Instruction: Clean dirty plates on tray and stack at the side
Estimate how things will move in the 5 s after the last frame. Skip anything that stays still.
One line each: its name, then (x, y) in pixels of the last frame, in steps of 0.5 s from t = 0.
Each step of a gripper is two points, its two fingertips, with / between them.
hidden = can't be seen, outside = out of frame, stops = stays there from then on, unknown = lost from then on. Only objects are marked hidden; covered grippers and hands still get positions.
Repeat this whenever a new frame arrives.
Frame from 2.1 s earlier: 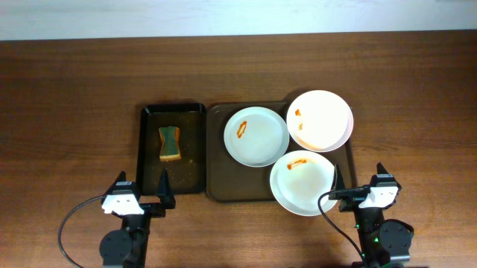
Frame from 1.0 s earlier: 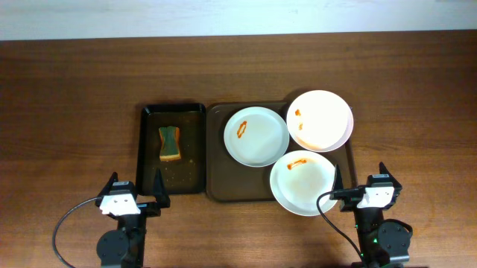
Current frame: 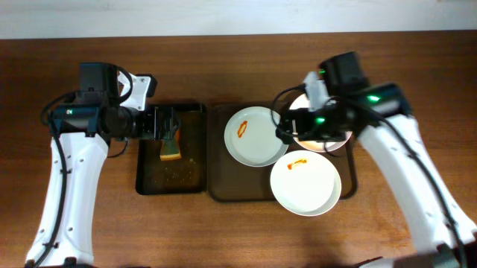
green and yellow sponge: (170, 144) (170, 144) (170, 144) (170, 145) (171, 146) (171, 146) (187, 139) (220, 125) (235, 134) (234, 139) (215, 122)
pale blue plate: (256, 136) (256, 137) (254, 138) (254, 138) (254, 139) (253, 139) (252, 140) (250, 143) (248, 144) stops
robot's left gripper: (141, 120)/(177, 120) (141, 124)/(175, 120) (137, 123)/(172, 118) (161, 146)/(186, 145) (156, 150)/(184, 148) (162, 132)/(180, 131) (171, 139)/(171, 139) (223, 107)/(223, 107) (242, 124)/(242, 124) (243, 133)/(243, 133) (212, 109)/(212, 109)
robot's right gripper: (279, 133)/(314, 132) (283, 139)/(293, 140) (285, 145)/(285, 145) (284, 145)/(285, 146) (283, 145)/(286, 146) (284, 146)/(285, 146) (284, 146)/(284, 146) (274, 147)/(288, 148) (279, 149)/(279, 149) stops

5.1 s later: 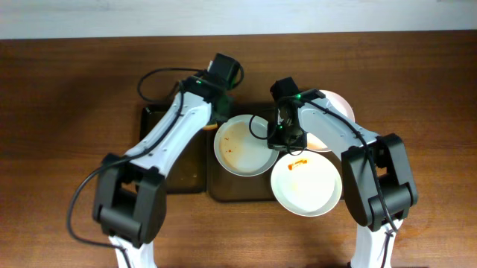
green and yellow sponge: (212, 119) (163, 135) (164, 133) (168, 130) (216, 122) (236, 128) (240, 140) (210, 142) (179, 144) (161, 146) (162, 146)
pale blue plate: (246, 145) (250, 141) (257, 117) (256, 131) (249, 144) (253, 142) (253, 144) (255, 140) (257, 136) stops
robot's left gripper: (209, 105)/(209, 105) (163, 125)/(163, 125) (164, 123)/(164, 123) (169, 119)/(169, 119) (216, 108)/(216, 108) (240, 112)/(240, 112) (247, 128)/(247, 128) (205, 98)/(205, 98) (151, 134)/(151, 134) (160, 136)/(160, 136) (161, 136)/(161, 136)
robot's right gripper: (277, 149)/(278, 149) (282, 137)/(282, 137) (275, 109)/(275, 109) (285, 122)/(286, 122) (284, 139)/(288, 139) (285, 146)/(285, 146) (284, 145)/(285, 145) (281, 145)/(282, 145) (290, 124)/(290, 124) (291, 128)/(304, 130) (285, 140)/(293, 142)

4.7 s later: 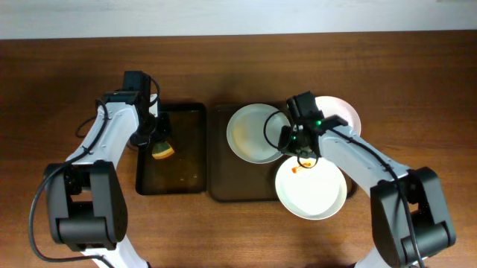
green and yellow sponge: (162, 146) (162, 146) (162, 146) (162, 146) (162, 146) (162, 146) (162, 146) (162, 146) (162, 146) (167, 145) (172, 152)
pale blue plate: (259, 133) (258, 133) (253, 129) (328, 116) (391, 112) (411, 137) stops
white plate: (311, 186) (311, 186) (311, 186) (311, 186) (311, 186) (311, 186) (311, 186) (312, 187) (307, 192) (287, 173) (269, 164)
robot's left gripper: (161, 136)/(161, 136) (161, 136)/(161, 136) (161, 135)/(161, 135) (161, 136)/(161, 136) (161, 135)/(161, 135) (161, 135)/(161, 135) (161, 136)/(161, 136) (161, 136)/(161, 136) (162, 136)/(162, 136) (162, 135)/(162, 135) (161, 145)/(185, 144)
robot's right gripper: (285, 146)/(293, 148) (281, 141)/(289, 143) (285, 123)/(285, 123) (295, 114)/(295, 114) (450, 144)/(450, 144) (439, 152)/(447, 164) (340, 173)/(352, 178) (328, 208)/(334, 211) (329, 215)/(337, 221) (325, 177)/(326, 177) (297, 163)/(297, 163)

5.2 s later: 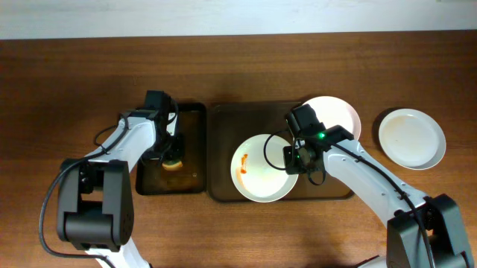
green and yellow sponge: (172, 157) (174, 156) (174, 156) (174, 156) (175, 156) (178, 156) (171, 144) (177, 135) (228, 136) (257, 160) (259, 171)
robot's left gripper: (173, 153)/(173, 153) (173, 139)/(173, 139) (160, 150)/(183, 148) (163, 150)/(185, 148) (176, 159)/(176, 159) (175, 144)/(189, 143) (170, 130)/(170, 130) (182, 119)/(182, 119) (250, 124)/(250, 124) (258, 142)/(258, 142) (265, 164)/(265, 164)
robot's right gripper: (297, 164)/(297, 164) (297, 163)/(297, 163) (286, 163)/(304, 161) (295, 162)/(295, 162) (300, 165)/(300, 165) (300, 166)/(301, 166) (294, 167)/(309, 169) (296, 158)/(312, 163) (299, 172)/(301, 172) stops

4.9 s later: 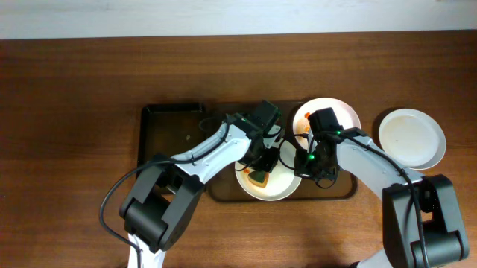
green and yellow sponge: (260, 173) (253, 162) (256, 153) (234, 143) (185, 132) (163, 152) (169, 150) stops
white plate: (268, 168) (268, 168) (266, 164) (264, 163) (267, 168) (267, 163) (265, 139) (271, 116) (332, 110) (412, 137) (412, 136)
robot's left gripper: (269, 164)/(269, 164) (255, 149)/(255, 149) (250, 138)/(250, 138) (233, 122)/(233, 122) (161, 120)/(161, 120) (161, 136)/(161, 136) (170, 137)/(170, 137) stops
robot's right gripper: (300, 174)/(300, 174) (300, 174)/(300, 174) (297, 172)/(297, 172) (295, 171)/(295, 171) (294, 174)/(302, 176) (300, 169)/(301, 169) (290, 131)/(290, 131) (284, 113)/(284, 113) (393, 114)/(393, 114) (436, 157)/(439, 161) (370, 115)/(386, 122)

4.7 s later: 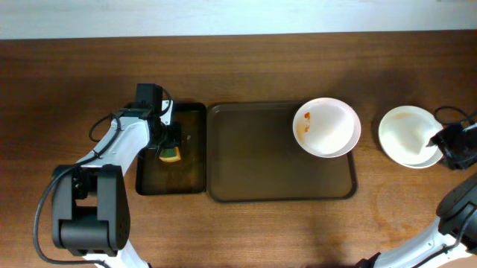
pale pink plate: (326, 127) (325, 128) (324, 128) (306, 139) (285, 153) stops
robot's left gripper: (171, 138)/(171, 138) (170, 138)/(171, 138) (169, 138)/(171, 138) (169, 138)/(172, 138) (161, 135)/(181, 134) (164, 133)/(181, 132) (169, 150)/(173, 150) (157, 141)/(186, 139) (169, 140)/(175, 139) (169, 132)/(169, 132) (163, 141)/(163, 141)
robot's right gripper: (427, 145)/(437, 159) (351, 113)/(368, 115) (355, 132)/(357, 132) (321, 152)/(322, 152) (311, 142)/(328, 143) (310, 143)/(328, 144) (308, 155)/(325, 155) (306, 157)/(317, 157) (310, 155)/(313, 155) stops

